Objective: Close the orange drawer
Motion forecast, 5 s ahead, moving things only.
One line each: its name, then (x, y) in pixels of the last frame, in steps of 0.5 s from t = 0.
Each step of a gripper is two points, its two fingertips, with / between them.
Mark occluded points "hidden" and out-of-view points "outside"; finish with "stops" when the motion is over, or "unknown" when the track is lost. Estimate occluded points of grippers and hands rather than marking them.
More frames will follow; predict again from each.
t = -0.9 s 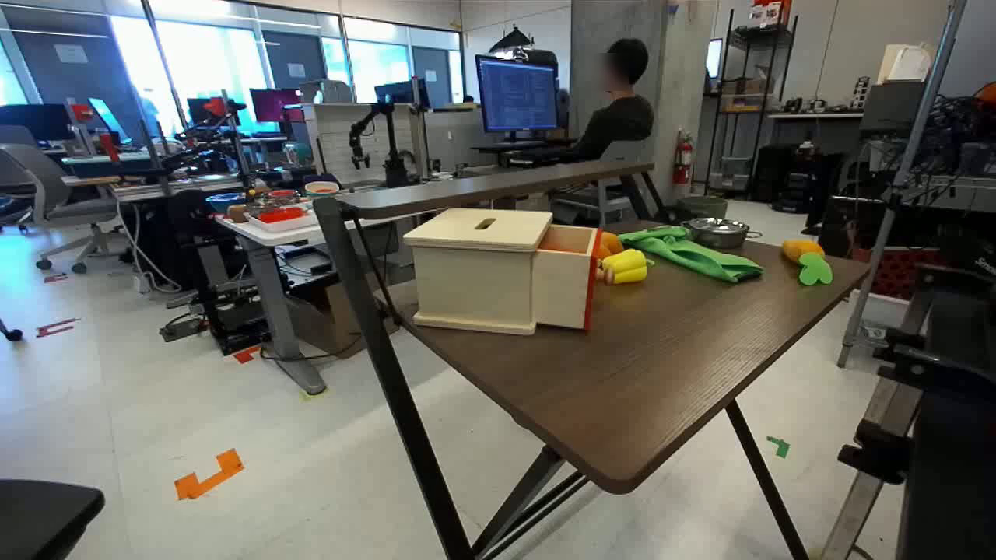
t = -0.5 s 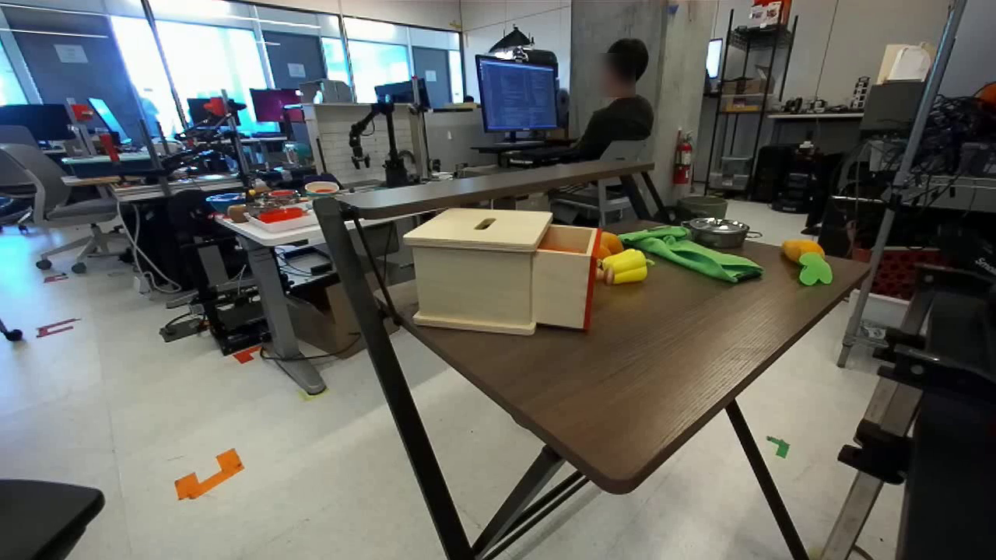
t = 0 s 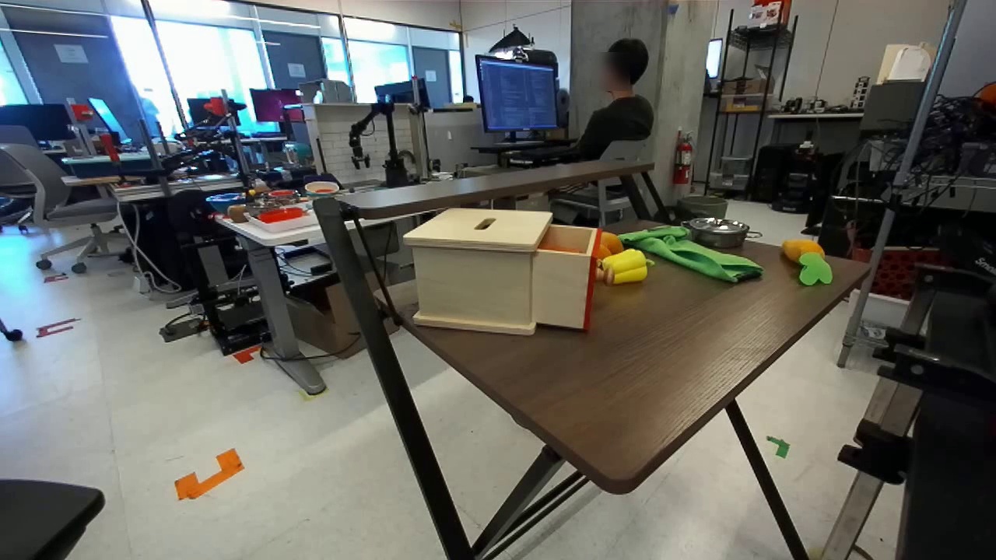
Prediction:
wooden drawer with orange front: (543, 275) (543, 275) (543, 275) (543, 275) (543, 275) (543, 275) (542, 275) (533, 275) (507, 272) (490, 271) (488, 271)
gripper: outside outside outside (769, 109)/(756, 114) (736, 192)/(717, 212) (697, 231)/(675, 255) (651, 240)/(629, 264) (611, 245)/(593, 270) (583, 246)/(566, 270) (566, 241)/(546, 265) (572, 243)/(553, 267)

